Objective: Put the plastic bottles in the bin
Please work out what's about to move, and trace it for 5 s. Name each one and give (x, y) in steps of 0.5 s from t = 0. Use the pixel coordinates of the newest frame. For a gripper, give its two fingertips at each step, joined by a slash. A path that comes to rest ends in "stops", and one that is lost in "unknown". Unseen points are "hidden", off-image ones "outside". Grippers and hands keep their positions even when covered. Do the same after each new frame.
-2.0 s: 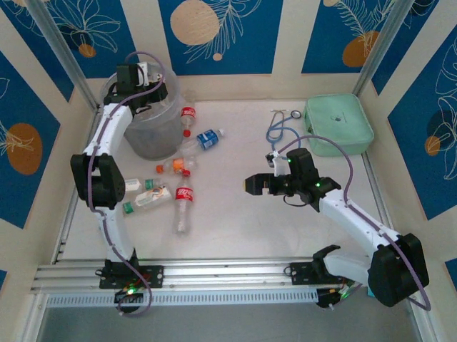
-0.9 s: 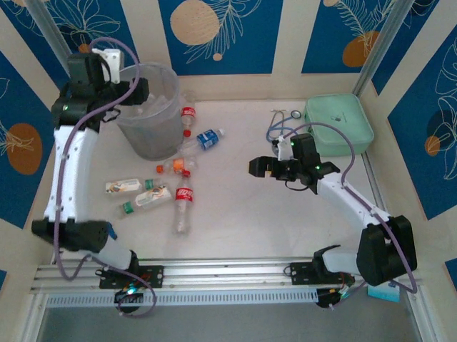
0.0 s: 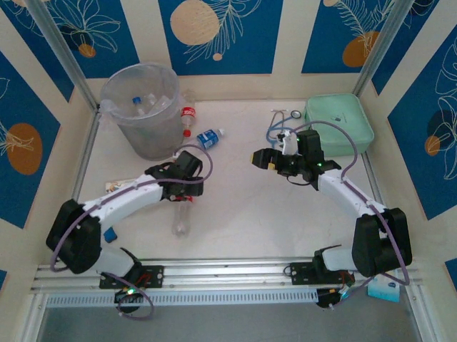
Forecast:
large red-label cola bottle: (184, 202) (186, 202) (190, 188) (184, 126) (140, 70) (139, 76) (145, 99) (145, 103) stops
robot's left gripper: (179, 185)/(197, 186) (182, 190)/(201, 190) (187, 186)/(201, 186) (185, 106)/(201, 109) (120, 49)/(137, 46) (130, 60)/(144, 58) (143, 94)/(155, 93) (134, 89)/(158, 86) (139, 85)/(150, 84) (141, 96)/(155, 94) (110, 89)/(141, 87)
robot's right gripper: (252, 160)/(267, 164) (251, 163)/(266, 168) (250, 167)/(266, 171) (248, 169)/(264, 172) (252, 170)/(269, 172) (256, 171)/(274, 173) (258, 171)/(276, 173) (260, 172)/(278, 174) (260, 173)/(278, 175) (259, 173)/(277, 176) (256, 168)/(273, 172)

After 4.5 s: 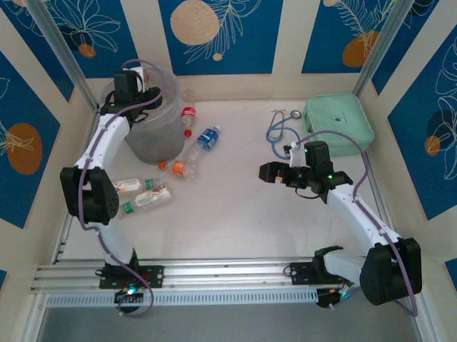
green-banded tea bottle: (134, 186) (134, 186) (134, 186) (134, 185) (130, 185) (127, 185) (127, 185) (127, 183) (124, 178) (119, 172) (115, 166)
robot's left gripper: (141, 96)/(155, 94) (111, 88)/(142, 86) (107, 178)/(131, 164) (122, 198)/(137, 177) (126, 193)/(136, 176) (122, 187)/(129, 176) (114, 185)/(126, 163) (125, 190)/(134, 172) (123, 185)/(128, 174) (88, 139)/(93, 130) (87, 165)/(102, 141)
robot's right gripper: (259, 173)/(277, 176) (256, 168)/(273, 172) (253, 164)/(270, 167) (251, 169)/(267, 174) (248, 173)/(264, 178) (245, 173)/(261, 178) (244, 171)/(260, 176) (245, 172)/(261, 177) stops

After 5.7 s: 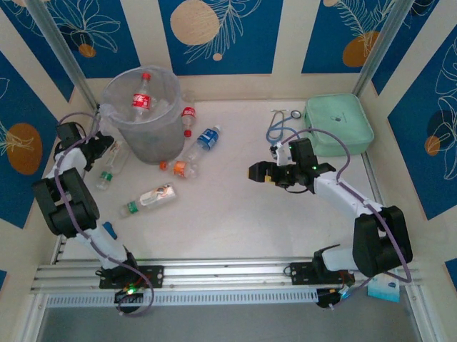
green-banded tea bottle: (113, 164) (117, 167) (120, 170) (101, 145) (94, 99) (128, 84) (139, 105) (140, 117) (140, 123) stops
robot's left gripper: (94, 160)/(109, 142) (113, 173)/(128, 157) (116, 172)/(126, 162) (87, 149)/(96, 139) (84, 87)/(96, 79) (128, 69)/(140, 67) (148, 102)/(159, 103) (140, 95)/(164, 97) (150, 110)/(154, 109) (146, 110)/(155, 108) (119, 88)/(146, 85)

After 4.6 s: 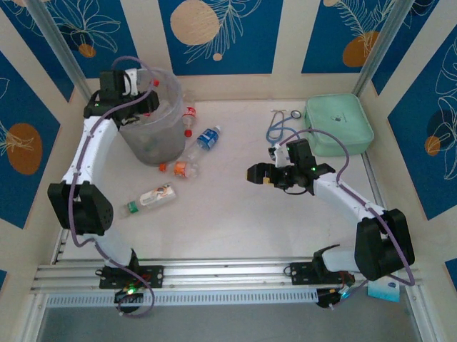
large red-label cola bottle: (144, 108) (144, 108) (144, 108) (144, 108) (144, 108) (144, 108) (144, 108) (144, 108) (144, 108) (147, 110) (153, 115)
green-banded tea bottle: (140, 125) (140, 127) (140, 127) (140, 127) (140, 127) (140, 127) (140, 127) (140, 127) (140, 127) (140, 129) (139, 134)
green-banded tea bottle: (150, 199) (150, 199) (150, 199) (150, 199) (148, 199) (147, 198) (138, 183) (122, 140) (120, 95) (136, 98) (143, 111)
translucent plastic bin: (145, 116) (145, 116) (145, 116) (145, 116) (145, 116) (145, 116) (145, 116) (145, 116) (145, 116) (146, 118) (150, 124)
robot's left gripper: (142, 102)/(156, 100) (113, 94)/(140, 90) (106, 167)/(126, 148) (131, 214)/(139, 190) (135, 219)/(135, 199) (133, 213)/(133, 194) (133, 205)/(133, 192) (94, 143)/(100, 130) (105, 74)/(117, 67) (127, 90)/(140, 88) (139, 103)/(151, 105)
robot's right gripper: (247, 177)/(265, 180) (241, 176)/(258, 177) (233, 163)/(249, 164) (235, 164)/(251, 167) (235, 167)/(252, 170) (236, 171)/(252, 174) (235, 175)/(251, 179) (234, 176)/(250, 179) (229, 178)/(246, 180) stops

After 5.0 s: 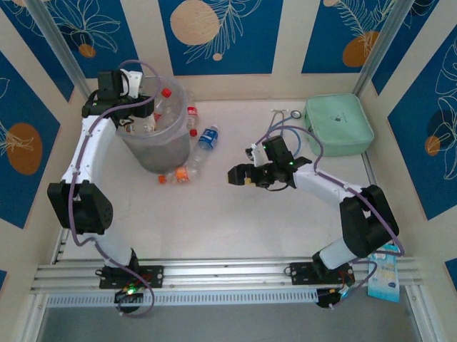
large red-label cola bottle: (153, 115) (148, 115) (143, 115) (140, 115) (134, 115) stops
green-banded tea bottle: (143, 111) (148, 112) (153, 112) (152, 115) stops
orange-label bottle: (179, 175) (180, 176) (181, 177) (181, 177) (181, 177) (180, 176) (188, 179) (220, 167) (227, 166) (227, 168) (224, 146)
robot's left gripper: (139, 103)/(151, 105) (143, 104)/(156, 106) (152, 110)/(170, 113) (146, 98)/(171, 103) (117, 98)/(148, 103) (116, 128)/(146, 130) (130, 148)/(155, 146) (167, 146)/(187, 148) (215, 161)/(230, 167) (222, 161)/(230, 164) (223, 150)/(230, 153)
robot's right gripper: (228, 180)/(246, 182) (223, 177)/(241, 176) (218, 169)/(235, 172) (211, 172)/(227, 182) (192, 169)/(207, 180) (184, 162)/(199, 175) (194, 169)/(204, 176) (234, 149)/(241, 153) (231, 153)/(237, 155) (233, 152)/(238, 155) (249, 141)/(259, 146)

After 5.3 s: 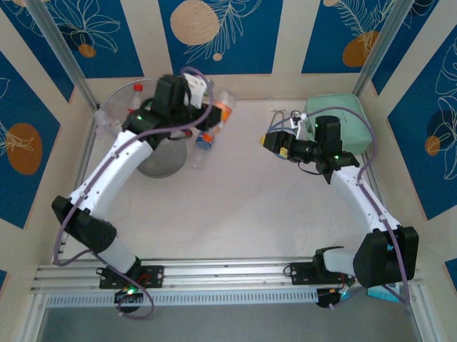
large red-label cola bottle: (134, 115) (134, 115) (134, 115) hidden hidden hidden (130, 124) hidden hidden hidden hidden
orange-label bottle: (218, 116) (183, 102) (158, 95) (150, 98) (147, 102) (148, 104) stops
blue-label water bottle: (203, 145) (203, 145) (203, 145) (203, 145) (203, 145) (203, 145) (203, 145) (203, 145) (204, 145) (209, 146) (217, 148)
robot's left gripper: (212, 111)/(220, 113) (156, 82)/(162, 82) (154, 96)/(159, 96) (145, 102)/(157, 98) (137, 81)/(146, 79) (147, 94)/(147, 94) (146, 108)/(152, 106) (120, 89)/(139, 85) (133, 106)/(151, 102) (152, 114)/(166, 108) (175, 110)/(190, 105)
robot's right gripper: (261, 141)/(274, 147) (255, 157)/(268, 164) (254, 159)/(267, 166) (254, 159)/(267, 166) (250, 161)/(263, 168) (248, 160)/(261, 168) (224, 154)/(237, 162) (204, 146)/(218, 154) (201, 150)/(214, 157) (217, 153)/(223, 156) (243, 155)/(245, 156)

